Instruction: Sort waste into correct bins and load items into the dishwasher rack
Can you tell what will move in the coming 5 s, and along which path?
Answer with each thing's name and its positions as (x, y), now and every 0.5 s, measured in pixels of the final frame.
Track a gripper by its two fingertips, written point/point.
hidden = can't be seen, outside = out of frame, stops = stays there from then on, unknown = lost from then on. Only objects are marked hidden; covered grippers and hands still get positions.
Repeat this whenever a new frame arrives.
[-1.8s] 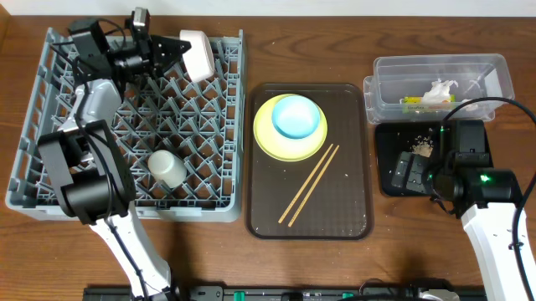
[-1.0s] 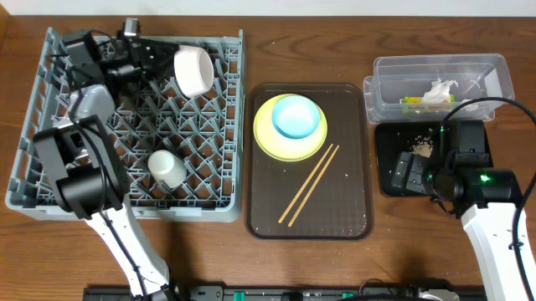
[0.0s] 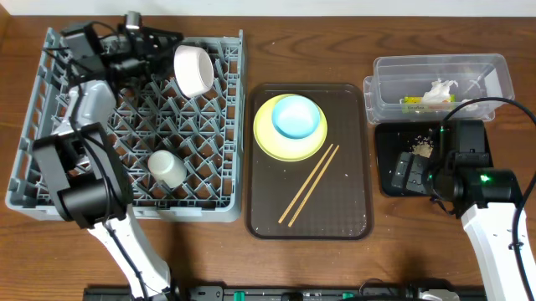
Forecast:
pale pink bowl: (193, 71) (194, 68) (195, 66) (195, 64) (203, 60) (207, 59) (197, 62) (197, 70) stops
robot's left gripper: (185, 46)/(183, 33) (189, 50)/(189, 49) (193, 49)/(193, 49) (191, 44)/(191, 44) (202, 40)/(201, 40) (208, 37)/(208, 37) (200, 38)/(200, 37) (166, 49)/(164, 32) (152, 47)/(150, 30) (139, 53)/(146, 29) (135, 73)/(168, 52)

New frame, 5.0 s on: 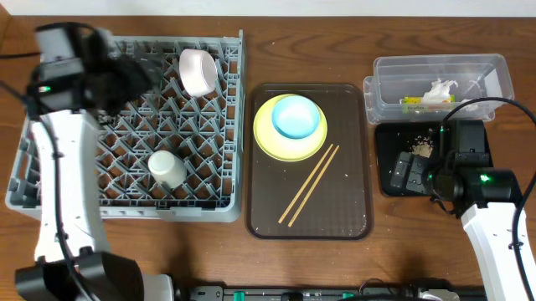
light blue bowl: (296, 116) (296, 116) hidden (296, 116) (276, 112) (244, 106) (215, 98) (203, 102) (195, 109) (185, 128) (183, 133)
robot's left gripper: (135, 73)/(168, 52) (256, 76)/(295, 82) (300, 109)/(331, 125) (307, 125)/(318, 132) (309, 130)/(310, 131) (282, 96)/(283, 97) (211, 69)/(211, 69) (196, 76)/(197, 76) (186, 81)/(186, 81) (168, 115)/(173, 92) (155, 110)/(167, 89)

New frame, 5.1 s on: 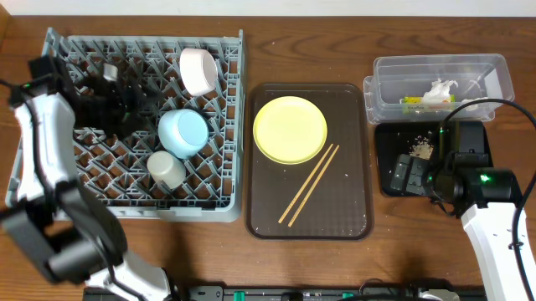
yellow plate: (290, 130) (290, 130) (290, 130) (290, 130) (290, 130) (290, 130) (289, 128) (286, 120) stops
wooden chopstick: (306, 183) (306, 183) (306, 183) (306, 183) (305, 183) (303, 182) (300, 178) (303, 172) (280, 157) (251, 139) (228, 125)
robot's left gripper: (146, 104)/(162, 84) (186, 94)/(218, 89) (265, 143)/(299, 158) (290, 169)/(319, 188) (290, 177)/(313, 192) (292, 178)/(312, 190) (301, 185)/(303, 186) (304, 184)/(305, 184) (280, 143)/(281, 143) (237, 127)/(238, 127) (225, 127)/(241, 130)

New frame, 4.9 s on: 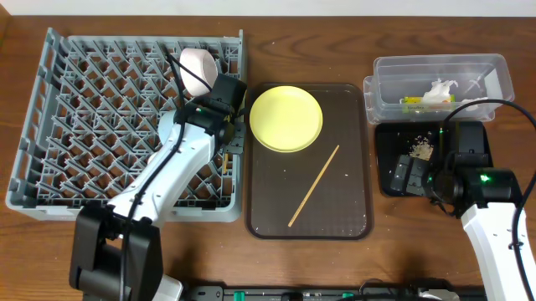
wooden chopstick: (313, 186) (313, 186) (313, 186) (315, 186) (317, 182) (267, 135) (232, 121) (224, 129) stops
robot's left gripper: (225, 127)/(241, 130) (272, 140)/(287, 146) (323, 178)/(336, 189) (321, 189)/(330, 196) (323, 191)/(325, 193) (278, 130)/(281, 131) (225, 107)/(230, 108) (224, 107)/(243, 110) (294, 108)/(311, 118) (302, 124)/(318, 134) (304, 139)/(318, 148)

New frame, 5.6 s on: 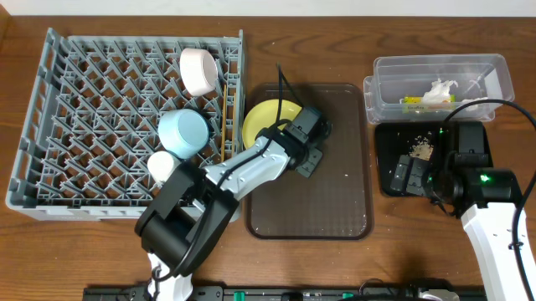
yellow plate: (277, 131) (260, 118) (242, 105) (233, 107) (231, 112) stops
robot's left gripper: (318, 151)/(319, 151) (327, 126)/(328, 127) (263, 82)/(264, 82) (226, 82)/(239, 79) (176, 94)/(202, 86) (141, 169)/(179, 154) (155, 179)/(198, 174) (150, 187)/(197, 190) stops
robot's right gripper: (397, 174)/(440, 186) (397, 174)/(440, 186) (397, 174)/(440, 186) (397, 175)/(440, 187) (393, 151)/(434, 163) (381, 154)/(421, 161) (388, 171)/(430, 177) (413, 186)/(462, 192) (409, 206)/(457, 212) (408, 212)/(456, 218) (397, 189)/(443, 188)

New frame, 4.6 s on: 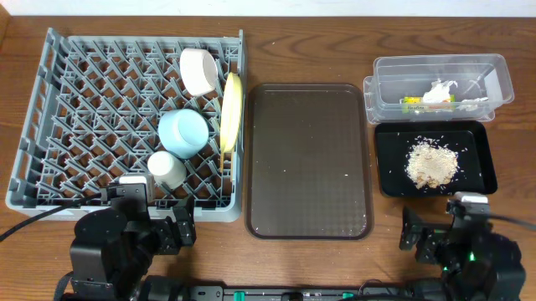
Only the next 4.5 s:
robot's left gripper: (150, 187)/(197, 191) (150, 188)/(198, 191) (150, 188)/(198, 192) (150, 188)/(198, 192) (150, 188)/(198, 192) (144, 194)/(192, 196) (156, 187)/(197, 187) (151, 164)/(194, 165) stops
robot's right gripper: (406, 209)/(455, 213) (395, 181)/(442, 180) (389, 168)/(434, 165) (382, 175)/(427, 170) stops

